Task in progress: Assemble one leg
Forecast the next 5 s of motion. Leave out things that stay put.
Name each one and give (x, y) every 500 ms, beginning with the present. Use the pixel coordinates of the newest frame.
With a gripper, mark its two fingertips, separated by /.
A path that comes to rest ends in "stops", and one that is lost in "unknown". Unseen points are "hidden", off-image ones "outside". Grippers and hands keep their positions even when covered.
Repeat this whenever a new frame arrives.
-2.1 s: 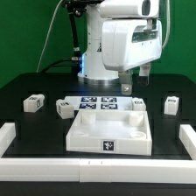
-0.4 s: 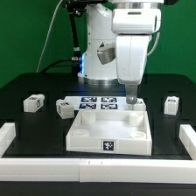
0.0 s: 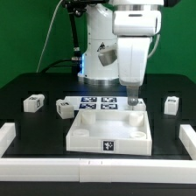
white square tabletop: (110, 132) (110, 132) (110, 132) (110, 132) (110, 132) (108, 132) (110, 133) (118, 137) (136, 142) (139, 142) (142, 143)
gripper: (134, 103)/(135, 95) (129, 110)/(130, 100) (125, 113)/(126, 103) (118, 121)/(120, 110) (119, 122)/(120, 114) (119, 118)/(119, 117) (119, 118)/(119, 117) (123, 122)/(122, 121) (138, 128)/(138, 127) (149, 130)/(149, 129) (149, 130)/(149, 129)

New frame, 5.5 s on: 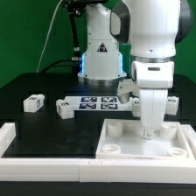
gripper: (149, 135)/(148, 125) (149, 136)/(147, 123) (150, 115)/(150, 105) (149, 109)/(153, 100) (141, 106)/(163, 101) (145, 102)/(174, 102) (154, 101)/(181, 103) (164, 100)/(191, 101) (154, 103)/(181, 104) (152, 99)/(178, 101) (152, 92)/(178, 94)

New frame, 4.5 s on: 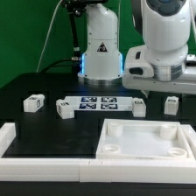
white table leg with tags: (171, 105) (171, 105) (171, 105) (171, 105) (169, 103) (168, 97) (168, 91) (172, 85) (175, 84) (173, 82) (170, 83)
gripper: (152, 99)/(178, 101) (152, 92)/(178, 94) (160, 98)/(185, 102) (157, 101)/(182, 104) (164, 102)/(175, 103) (164, 102)/(175, 103) (163, 85)/(175, 86) (168, 81)/(180, 81) (168, 79)/(180, 79) (170, 77)/(184, 76) (160, 76)/(174, 75)

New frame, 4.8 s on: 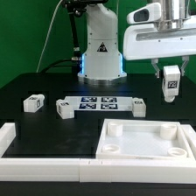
white table leg with tags: (171, 83) (169, 83) (164, 85) (174, 98) (180, 108) (179, 114) (174, 120) (176, 125) (180, 124) (183, 124) (182, 126)
gripper: (164, 77)/(177, 76) (159, 76)/(173, 75) (155, 79)/(169, 78) (155, 90)/(171, 88) (170, 102)/(187, 100) (169, 105)/(186, 103) (163, 111)/(180, 110) (164, 117)/(181, 115) (170, 119)/(188, 117) (170, 114)/(188, 112) (171, 117)/(188, 115)

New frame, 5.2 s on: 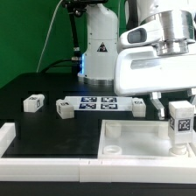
white table leg with tags: (181, 126) (180, 129) (181, 134) stops
gripper: (169, 117)/(186, 116) (168, 119)/(185, 117) (169, 125)/(186, 123) (163, 126)/(193, 123) (159, 125)/outside (161, 108)/outside (160, 108)/outside (161, 108)/outside (158, 117)/outside (166, 118)/(191, 116) (170, 117)/(188, 116)

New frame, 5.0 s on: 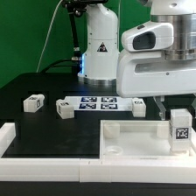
white table leg with tags: (180, 134) (182, 134) (183, 134) (184, 134) (184, 134) (184, 134) (184, 134) (185, 135) (184, 134) (183, 135) (185, 135)
gripper: (170, 117)/(188, 116) (176, 116)/(192, 118) (182, 115)/(194, 120) (175, 113)/outside (165, 119)/outside (167, 121)/outside (172, 122)/outside (177, 121)/(194, 120) (178, 119)/(194, 122) (181, 118)/(190, 124) (176, 115)/outside

